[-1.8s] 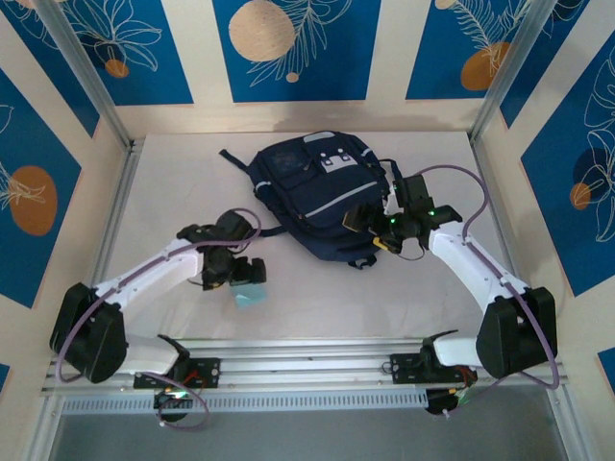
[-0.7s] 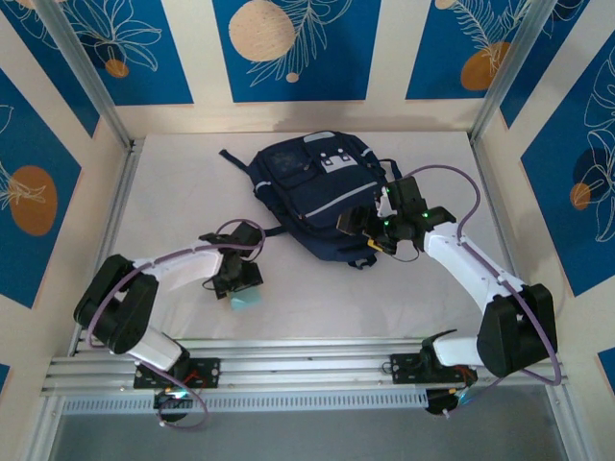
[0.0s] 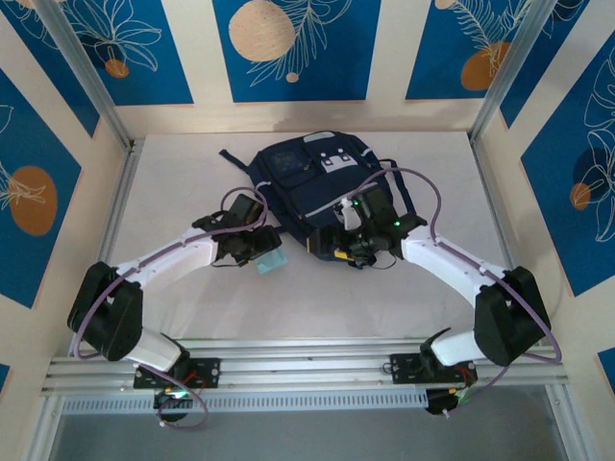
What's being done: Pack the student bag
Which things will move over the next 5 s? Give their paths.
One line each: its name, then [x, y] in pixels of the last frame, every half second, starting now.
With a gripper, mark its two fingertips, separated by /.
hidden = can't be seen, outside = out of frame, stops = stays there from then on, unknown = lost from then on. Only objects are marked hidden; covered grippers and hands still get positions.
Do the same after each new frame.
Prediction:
navy backpack: [323, 195] [323, 195] [323, 195] [323, 195] [323, 195] [323, 195] [323, 195] [324, 196] [328, 203] stops
light blue sticky note pad: [268, 257] [276, 255] [278, 253] [291, 245] [347, 225] [396, 212] [399, 215] [377, 212] [366, 213] [359, 213] hidden
robot's left gripper: [254, 254]/[274, 243] [261, 253]/[280, 241] [262, 252]/[280, 239] [256, 247]/[284, 229] [282, 203]/[310, 203] [322, 204]/[346, 221] [336, 209]/[337, 210] [339, 197]/[339, 197] [348, 198]/[348, 198] [321, 188]/[339, 183] [299, 208]/[314, 202]
robot's right gripper: [309, 250]/[335, 254] [287, 264]/[307, 263] [277, 256]/[285, 257] [287, 251]/[288, 251] [350, 223]/[351, 223] [406, 214]/[407, 215] [406, 221]/[406, 222] [376, 216]/[377, 217] [347, 207]/[349, 209] [366, 217]/[378, 228] [368, 237]/[377, 244]

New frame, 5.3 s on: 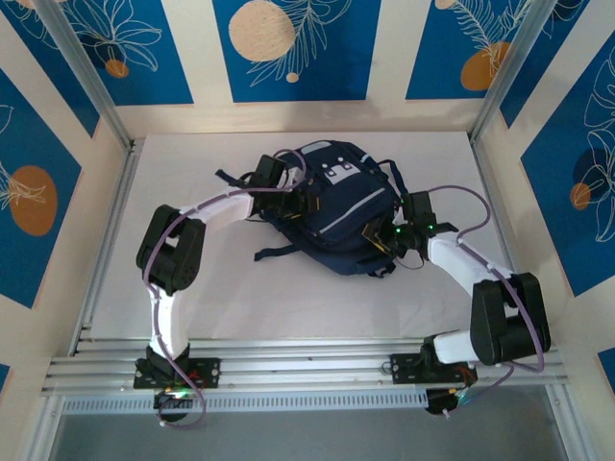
robot's left gripper: [307, 213]/[318, 209] [311, 219]/[311, 219] [318, 208]/[318, 208] [318, 206]/[318, 206] [319, 206]/[320, 206] [319, 205]/[319, 205] [320, 204]/[320, 204] [319, 204]/[320, 204] [314, 204]/[314, 204] [308, 194]/[308, 194] [292, 187]/[307, 180]
robot's right gripper: [367, 235]/[375, 242] [368, 211]/[377, 217] [353, 222]/[379, 231] [328, 228]/[359, 228] [352, 231]/[381, 232] [330, 224]/[363, 226] [347, 230]/[357, 231] [352, 234]/[352, 234] [365, 236]/[365, 236] [348, 240]/[348, 239] [300, 240]/[300, 240]

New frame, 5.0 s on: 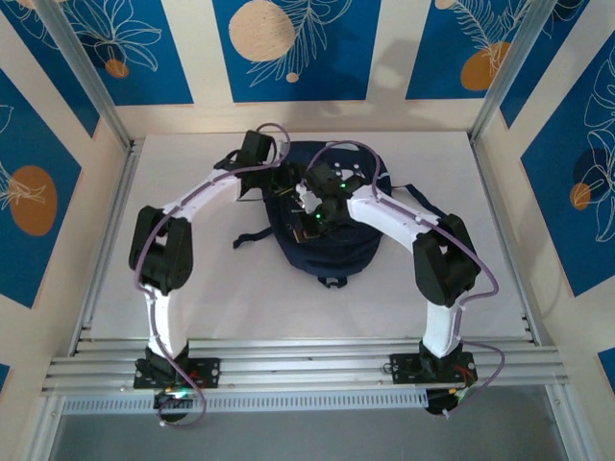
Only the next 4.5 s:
navy backpack: [327, 206] [327, 206] [328, 206] [324, 204] [319, 197] [320, 193] [321, 190] stops
robot's left gripper: [293, 186]/[307, 179] [283, 219]/[295, 212] [292, 217]/[293, 217] [287, 212]/[287, 212] [261, 182]/[278, 172] [257, 229]/[272, 219] [262, 229]/[276, 222] [243, 222]/[264, 213] [184, 216]/[218, 212] [181, 229]/[214, 229]
robot's right gripper: [300, 240]/[301, 240] [297, 243]/[298, 243] [323, 248]/[323, 248] [374, 239]/[374, 239] [321, 241]/[321, 241] [307, 239]/[307, 239] [352, 222]/[352, 222] [347, 207]/[379, 202] [379, 221]/[410, 218] [391, 222]/[422, 222]

